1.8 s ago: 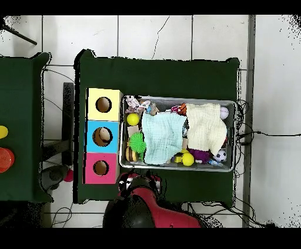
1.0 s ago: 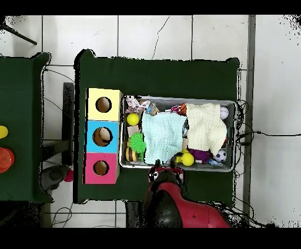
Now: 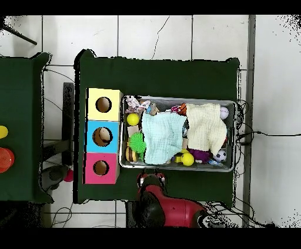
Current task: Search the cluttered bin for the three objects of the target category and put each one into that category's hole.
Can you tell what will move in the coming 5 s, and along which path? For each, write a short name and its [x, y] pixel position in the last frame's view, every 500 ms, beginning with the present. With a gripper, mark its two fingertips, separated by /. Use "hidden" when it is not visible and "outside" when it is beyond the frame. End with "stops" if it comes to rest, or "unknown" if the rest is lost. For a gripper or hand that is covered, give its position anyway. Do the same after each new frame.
gripper: [148, 169]/[157, 168] [149, 171]/[158, 170] [151, 171]/[159, 169] [151, 171]/[160, 170] [153, 171]/[161, 169] [153, 171]/[162, 170] [157, 165]/[166, 164] [161, 151]/[170, 149] [160, 144]/[169, 143] [155, 143]/[164, 141] [156, 140]/[165, 138]

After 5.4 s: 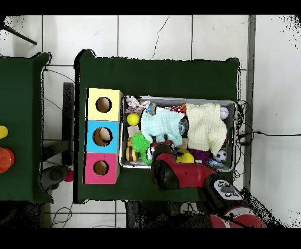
gripper: [157, 137]/[165, 135] [162, 135]/[162, 135] [168, 142]/[168, 142] [167, 142]/[176, 141] [167, 141]/[177, 140] [162, 139]/[171, 138] [156, 143]/[165, 141] [158, 142]/[167, 141] [161, 139]/[170, 137] [163, 132]/[171, 130] [167, 129]/[167, 129]

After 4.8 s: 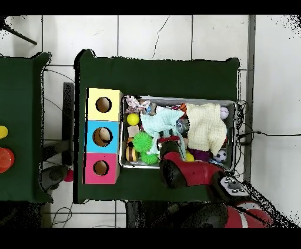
light blue cloth: [165, 132] [165, 131] [163, 132] [156, 132] [150, 132] [145, 134] [141, 147] [159, 161] [180, 161] [195, 160] [201, 164]
gripper: [164, 130]/[170, 129] [168, 131]/[168, 131] [165, 137]/[165, 137] [156, 134]/[156, 134] [149, 131]/[149, 131] [147, 134]/[147, 134] [144, 149]/[144, 149] [163, 168]/[163, 168] [189, 169]/[189, 169] [202, 166]/[202, 166] [209, 168]/[209, 168]

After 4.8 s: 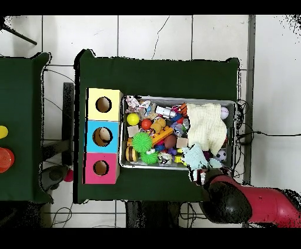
light blue cloth: [199, 160] [204, 171] [198, 194] [194, 190] [192, 189] stops
gripper: [208, 166]/[208, 166] [212, 178]/[212, 178] [207, 202]/[212, 202] [199, 198]/[210, 198] [195, 168]/[206, 168] [181, 150]/[192, 148] [162, 151]/[172, 149] [154, 158]/[163, 156] [155, 164]/[165, 162] [156, 165]/[165, 163] [152, 161]/[161, 159]

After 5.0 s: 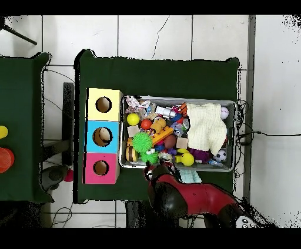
gripper: [152, 161]/[161, 159] [152, 154]/[161, 152] [157, 150]/[166, 148] [163, 146]/[172, 145] [165, 144]/[175, 144] [163, 136]/[173, 135] [162, 124]/[172, 123] [163, 118]/[173, 117] [159, 115]/[169, 114] [156, 117]/[165, 116] [156, 120]/[166, 119]

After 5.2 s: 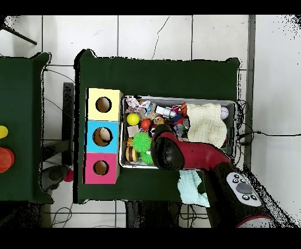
gripper: [156, 121]/[166, 120] [158, 121]/[167, 120] [159, 123]/[168, 122] [158, 123]/[167, 122] [157, 126]/[165, 125] [156, 126]/[164, 126] [156, 126]/[164, 125] [156, 126]/[164, 125] [156, 126]/[164, 125] [160, 125]/[160, 125] [160, 125]/[160, 125]

